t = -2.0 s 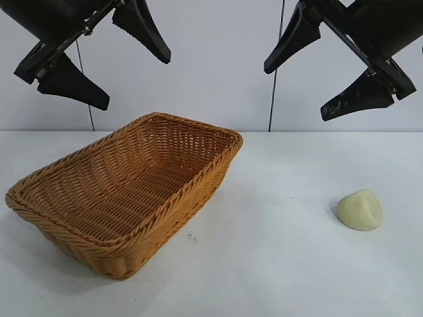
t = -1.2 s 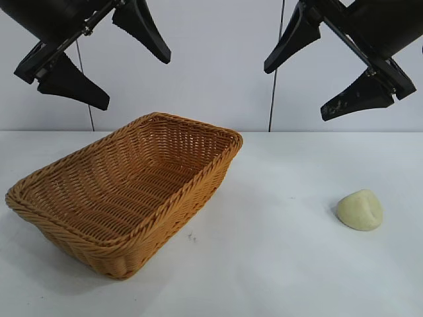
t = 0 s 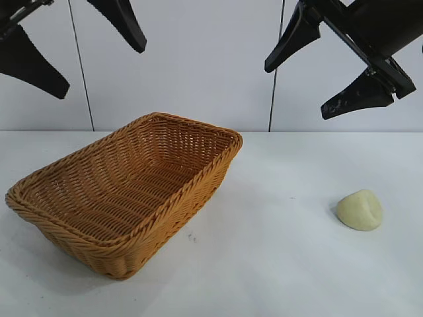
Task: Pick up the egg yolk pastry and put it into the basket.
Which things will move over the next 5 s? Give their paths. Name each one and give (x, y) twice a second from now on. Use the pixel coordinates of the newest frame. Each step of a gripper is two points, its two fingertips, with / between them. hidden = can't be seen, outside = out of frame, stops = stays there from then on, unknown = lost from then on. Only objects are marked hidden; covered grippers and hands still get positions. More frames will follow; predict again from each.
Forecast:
brown wicker basket: (126, 192) (126, 192) (126, 192) (126, 192) (126, 192) (126, 192) (138, 188) (157, 180) (177, 171) (183, 196) (186, 201)
left gripper: (142, 51)/(65, 96) (97, 95)/(1, 137) (70, 141)/(0, 185) (74, 170)/(2, 220) (107, 213)/(39, 274) (91, 208)/(26, 266) (82, 201)/(40, 243) (69, 190)/(60, 207) (87, 165)/(67, 163) (98, 182)/(76, 175) (111, 182)/(75, 185)

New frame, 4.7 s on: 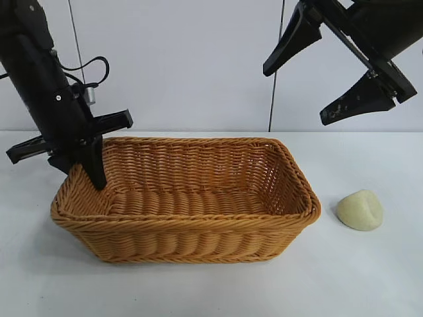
left gripper: (101, 189)/(81, 183) (117, 178)/(71, 187) (123, 154)/(59, 173) (85, 119)/(30, 130) (33, 116)/(0, 123) (17, 112)/(0, 119) outside outside outside outside outside
right gripper: (265, 74)/(323, 122) (265, 74)/(323, 122) (265, 74)/(323, 122) (265, 74)/(323, 122) (265, 74)/(323, 122) (265, 74)/(323, 122) (265, 75)/(323, 123) (265, 75)/(323, 123) (265, 75)/(323, 123) (305, 97)/(366, 131) (355, 134)/(421, 148)

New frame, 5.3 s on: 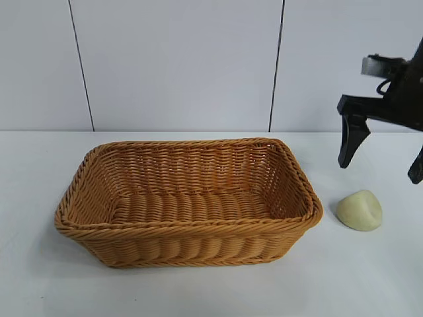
pale yellow egg yolk pastry: (360, 211) (360, 211) (361, 209) (367, 170) (325, 89) (217, 96) (192, 180) (190, 200) (192, 203) stops
right gripper: (343, 167)/(414, 182) (329, 198)/(394, 213) (348, 203)/(377, 205) (353, 166)/(384, 158) (311, 86)/(344, 74) (202, 93)/(235, 80) (179, 177)/(204, 164) (172, 195)/(201, 187) (167, 162)/(222, 159) (197, 129)/(251, 127) (227, 97)/(281, 96)

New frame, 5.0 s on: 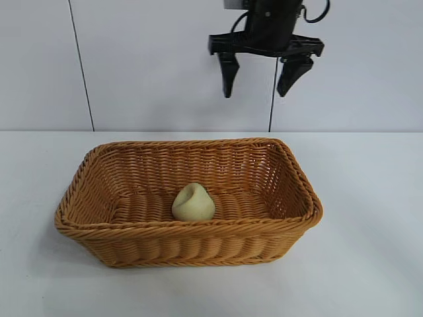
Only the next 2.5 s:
right gripper: (227, 97)/(281, 96) (304, 90)/(361, 92) (355, 88)/(417, 93) outside outside outside

